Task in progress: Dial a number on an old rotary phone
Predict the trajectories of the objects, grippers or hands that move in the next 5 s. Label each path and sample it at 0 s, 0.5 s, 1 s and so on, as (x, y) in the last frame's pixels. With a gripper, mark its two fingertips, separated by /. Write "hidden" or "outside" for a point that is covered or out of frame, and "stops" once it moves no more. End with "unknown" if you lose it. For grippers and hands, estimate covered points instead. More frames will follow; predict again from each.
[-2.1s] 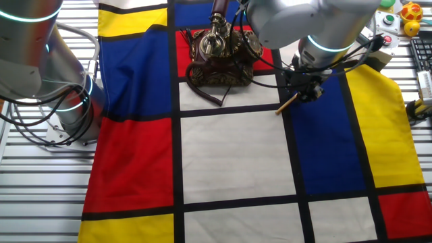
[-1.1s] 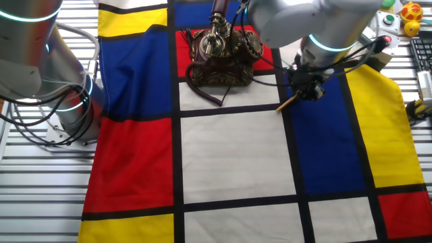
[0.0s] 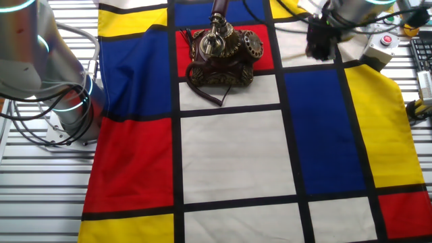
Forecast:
wooden stick: (296, 56) (291, 34) (285, 26) (278, 30) (275, 31) (275, 31) (275, 32) (275, 31) (271, 34) (265, 34) (262, 35)
black robot gripper: (310, 56)/(308, 52) (304, 36)/(303, 32) (299, 28)/(298, 23) (292, 31)/(292, 26) (289, 32)/(288, 28) (289, 32)/(288, 28) (290, 32)/(289, 28) (289, 32)/(288, 28) (284, 35)/(283, 30) (277, 35)/(277, 30) (275, 36)/(275, 31)

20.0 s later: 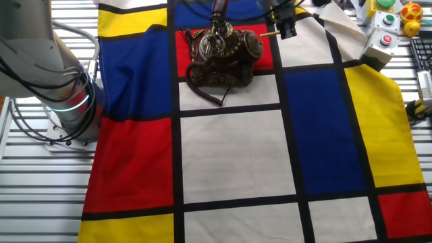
wooden stick: (273, 33) (277, 32) (281, 41) (286, 65) (289, 86) (290, 102) (288, 109) stops
black robot gripper: (283, 34)/(283, 30) (289, 33)/(288, 28) (292, 41)/(290, 37) (298, 63)/(295, 60) (300, 79)/(296, 76) (301, 89)/(295, 86) (301, 86)/(292, 82) (303, 73)/(293, 70) (301, 67)/(289, 64) (290, 75)/(279, 73) (283, 90)/(273, 86)

